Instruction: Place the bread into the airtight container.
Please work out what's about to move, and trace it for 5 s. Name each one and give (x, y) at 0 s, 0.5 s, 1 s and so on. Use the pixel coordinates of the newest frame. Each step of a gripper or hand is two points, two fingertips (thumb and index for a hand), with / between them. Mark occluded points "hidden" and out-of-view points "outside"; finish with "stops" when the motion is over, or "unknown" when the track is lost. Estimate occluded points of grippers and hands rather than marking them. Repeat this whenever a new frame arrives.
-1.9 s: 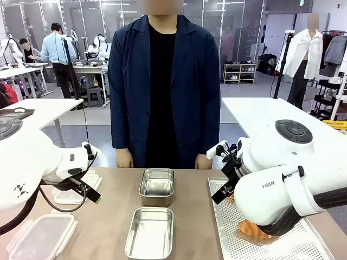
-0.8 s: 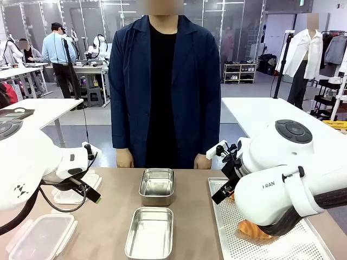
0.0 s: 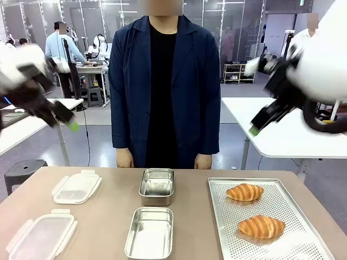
robot's left gripper: (75, 127)/(56, 122) (7, 49)/outside outside outside outside stops
robot's right gripper: (278, 116)/(257, 128) outside/(337, 75) outside outside outside outside (294, 140)/(306, 165) (271, 177)/(280, 202) (264, 191)/(272, 214) (262, 202)/(272, 225) (262, 201)/(271, 224)

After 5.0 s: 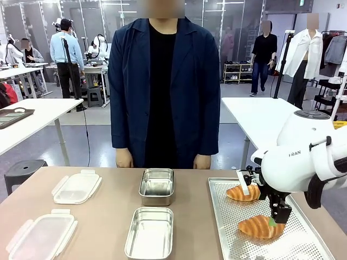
large croissant: (261, 227) (261, 227) (261, 227) (259, 225) (257, 218) (247, 204) (213, 199) (178, 208) (162, 211) (162, 211) (159, 212)
robot's right gripper: (262, 201)/(271, 224) (262, 202)/(271, 225) (262, 212)/(271, 234) (259, 220)/(264, 238) (258, 221)/(261, 232) (250, 203)/(251, 212) (209, 204)/(207, 212) (173, 214)/(168, 223) (164, 214)/(159, 223) (164, 215)/(160, 224) (164, 212)/(159, 220)

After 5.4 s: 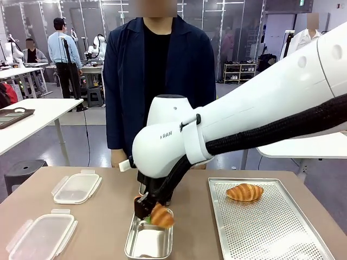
large croissant: (155, 213) (151, 230) (150, 233) (150, 237) (152, 239) stops
hand on the left: (126, 167)/(123, 171) (129, 167)/(125, 171) (130, 167)/(126, 171) (131, 167)/(127, 171) (131, 167)/(127, 171) (131, 167)/(128, 171) (132, 167)/(128, 171) (134, 167)/(130, 171) (136, 166)/(132, 169) (140, 165)/(136, 169) (144, 166)/(140, 170)
hand on the right: (190, 167)/(194, 171) outside outside outside outside outside outside outside outside outside (205, 169)/(209, 174)
robot's right gripper: (156, 218)/(146, 224) (154, 235)/(141, 237) (157, 239)/(139, 239) (161, 235)/(134, 236) (165, 233)/(135, 233) (165, 233)/(135, 233) (165, 233)/(135, 233) (165, 233)/(135, 233) (165, 231)/(135, 232) (190, 187)/(160, 195) (258, 144)/(230, 159)

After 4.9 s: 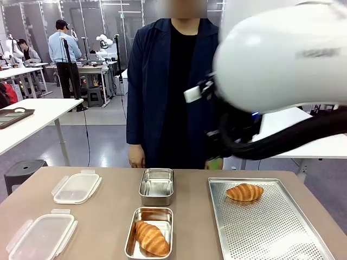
large translucent plastic lid: (42, 238) (42, 238) (41, 239) (80, 236) (130, 233) (150, 231) stops
hand on the left: (144, 166)/(139, 170) (106, 180)/(97, 184) (78, 223)/(62, 229) (95, 230)/(80, 238) (122, 225)/(110, 238) (137, 225)/(120, 245) (144, 228)/(119, 256) (141, 228)/(122, 252) (126, 194)/(113, 211) (117, 164)/(109, 174) (124, 157)/(121, 161)
hand on the right: (206, 170)/(209, 174) (190, 160)/(187, 167) (180, 192)/(178, 202) (174, 210)/(179, 221) (169, 221)/(181, 232) (167, 226)/(180, 244) (166, 228)/(177, 252) (164, 229)/(175, 239) (176, 184)/(183, 199) (190, 148)/(194, 163) (207, 147)/(209, 151)
robot's right gripper: (244, 150)/(216, 165) (291, 150)/(272, 166) (295, 162)/(284, 178) (288, 156)/(278, 173) (266, 166)/(266, 182) (319, 157)/(314, 172) outside outside outside outside outside

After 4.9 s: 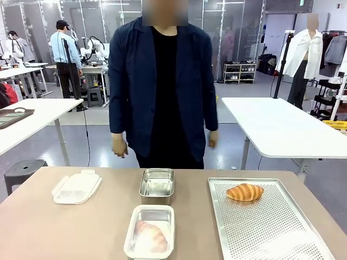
small croissant: (245, 192) (245, 192) (245, 192) (245, 192) (245, 192) (245, 192) (245, 192) (244, 192) (244, 191) (244, 190) (244, 177)
hand on the left: (126, 153)/(123, 158) (127, 163)/(124, 167) (141, 159)/(138, 164) (139, 158)/(137, 163) (155, 158)/(153, 162) (147, 155)/(145, 160) (141, 157)/(139, 162) (127, 156)/(125, 161) (130, 158)/(127, 163) (132, 160)/(130, 165) (132, 161)/(130, 165)
hand on the right: (210, 145)/(212, 148) (200, 153)/(200, 158) (196, 158)/(198, 164) (207, 158)/(208, 163) (209, 161)/(211, 166) (207, 160)/(209, 165) (194, 163)/(195, 168) (190, 163)/(192, 168) stops
robot's right gripper: outside (317, 142)/(319, 162) (269, 153)/(276, 172) (252, 169)/(258, 186) (245, 175)/(252, 192) (245, 175)/(252, 191) (243, 177)/(249, 193) (243, 182)/(249, 197) (243, 193)/(245, 197) (243, 193)/(244, 194) (245, 178)/(247, 181)

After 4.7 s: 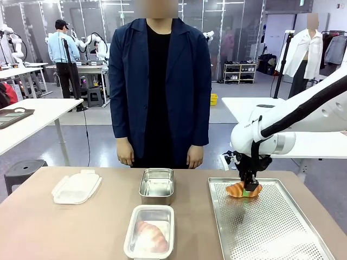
small croissant: (243, 190) (245, 168) (216, 169) (179, 172) (168, 171) (168, 171) (166, 166) (160, 172) (158, 178) (155, 183) (155, 185)
robot's right gripper: (243, 190)/(245, 194) (243, 170)/(245, 174) (213, 173)/(214, 176) (173, 176)/(172, 179) (168, 174)/(167, 177) (167, 174)/(166, 177) (165, 168)/(162, 171) (159, 173)/(154, 174) (160, 179)/(155, 179) (159, 183)/(146, 183) (167, 178)/(146, 178)

